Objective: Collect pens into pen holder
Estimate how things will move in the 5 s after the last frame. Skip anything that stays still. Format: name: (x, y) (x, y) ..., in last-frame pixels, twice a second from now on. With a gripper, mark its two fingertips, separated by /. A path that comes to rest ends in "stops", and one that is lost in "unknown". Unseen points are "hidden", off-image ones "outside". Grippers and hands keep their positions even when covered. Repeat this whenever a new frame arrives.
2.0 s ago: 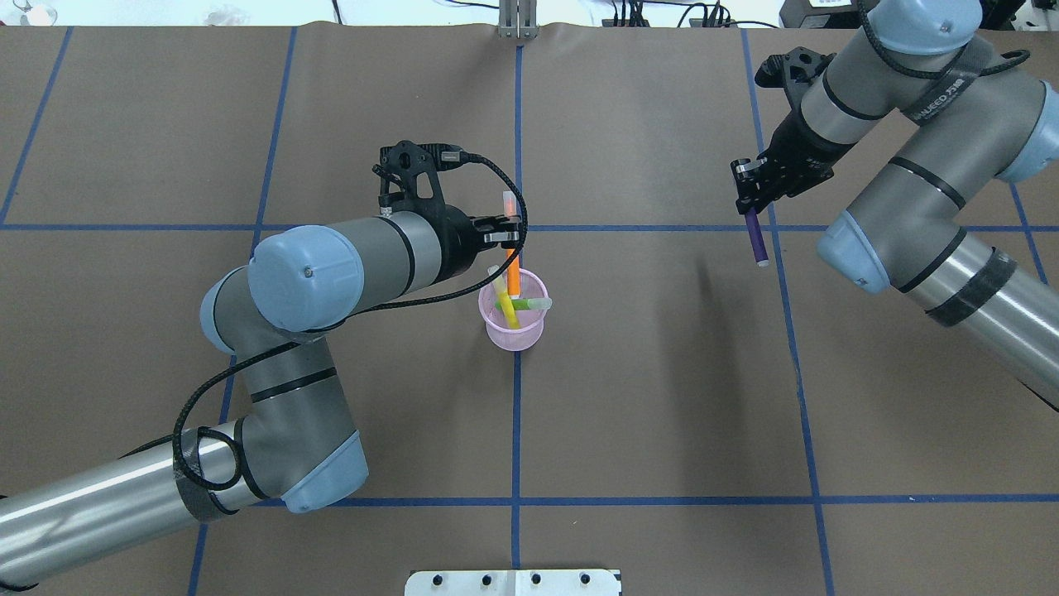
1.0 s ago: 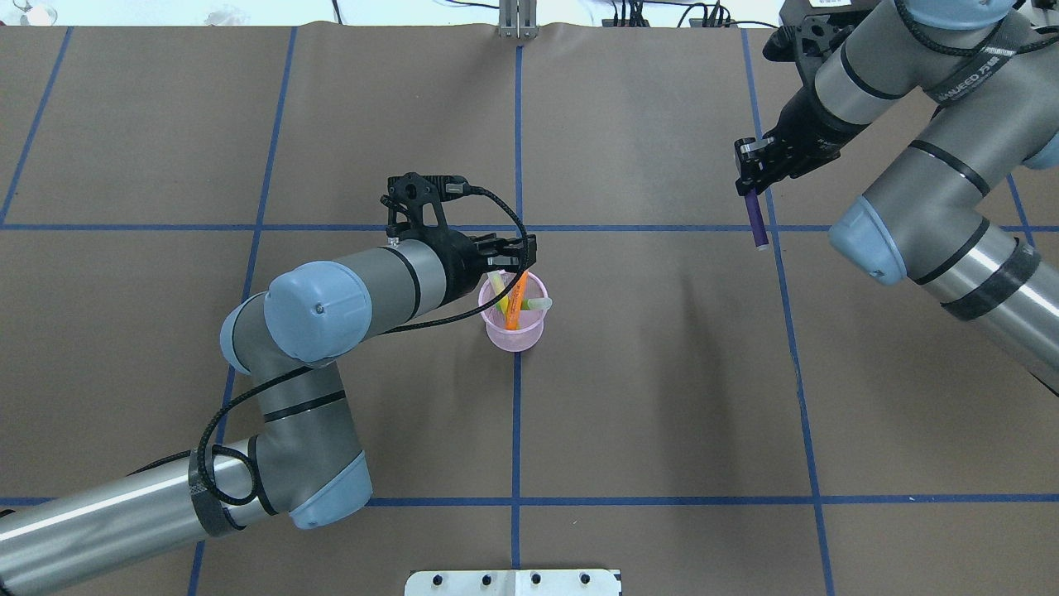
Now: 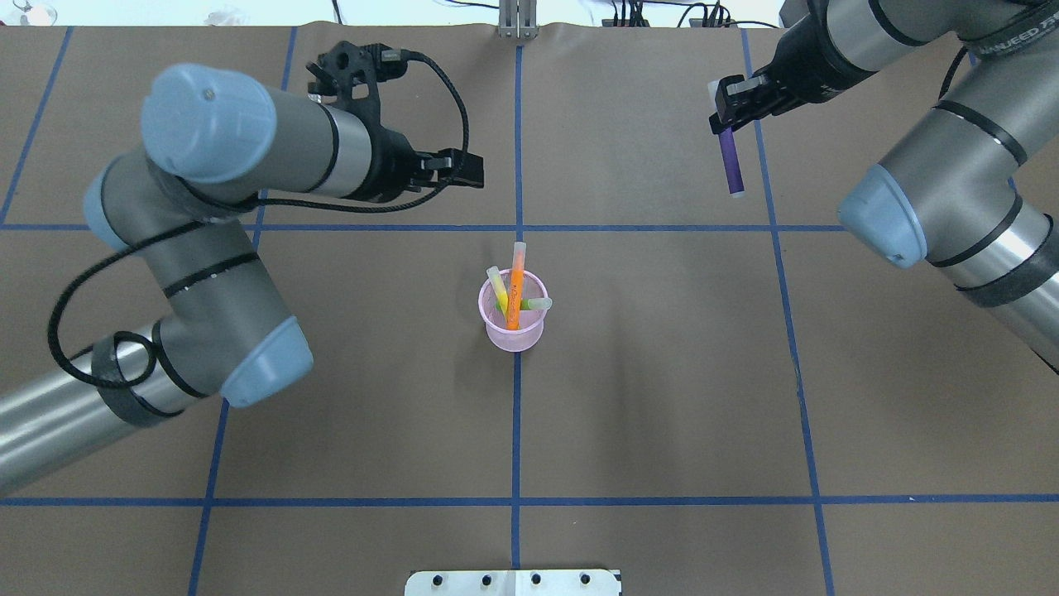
purple highlighter pen: (726, 141) (654, 165) (582, 188) (511, 212) (510, 234) (508, 255) (506, 277) (506, 287) (505, 297) stops
robot's left gripper: (423, 183)/(481, 180) (331, 136)/(390, 136) (294, 130)/(358, 131) (235, 121)/(302, 129) (218, 116)/(285, 124) (215, 122)/(282, 130) (215, 124)/(281, 132) (216, 124)/(282, 132) (200, 110)/(268, 118) (102, 59)/(171, 84) outside
robot's right gripper: (712, 129)/(723, 128) (658, 102)/(669, 99) (558, 141)/(570, 137) (501, 198)/(513, 194) (492, 247)/(503, 243) (498, 258)/(509, 253) (496, 267)/(507, 262) (473, 271)/(512, 254) (481, 243)/(544, 217) (571, 176)/(635, 153) (750, 158)/(815, 135)

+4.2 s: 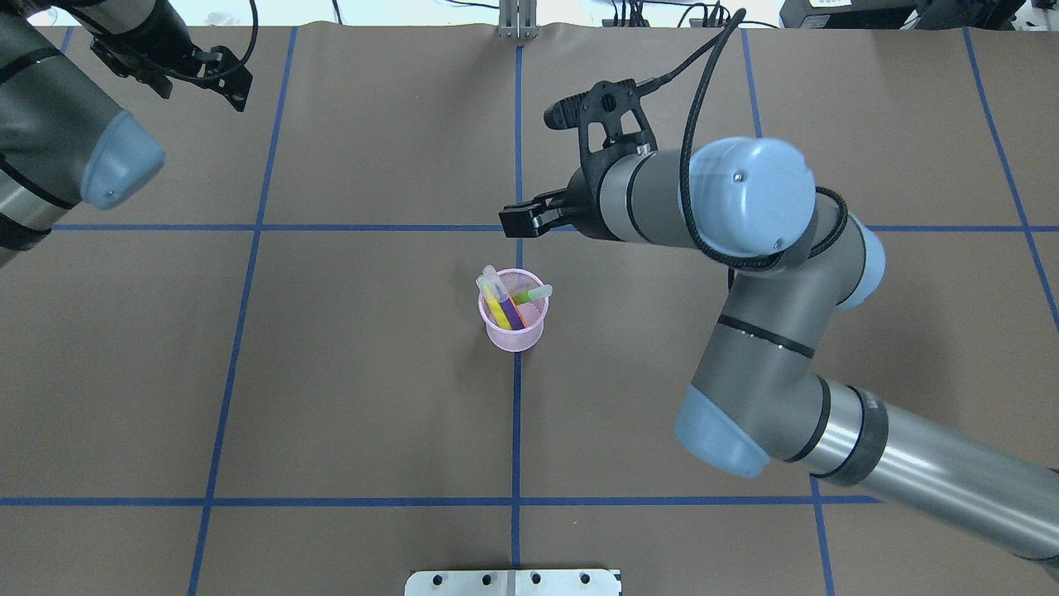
robot's left gripper: (171, 93)/(239, 106) (36, 33)/(105, 64) outside outside outside outside outside outside stops
robot's right gripper: (509, 215)/(573, 190) (641, 145)/(707, 125) (808, 181)/(873, 157) (883, 203)/(950, 187) (987, 166)/(1053, 167) outside outside outside outside outside outside

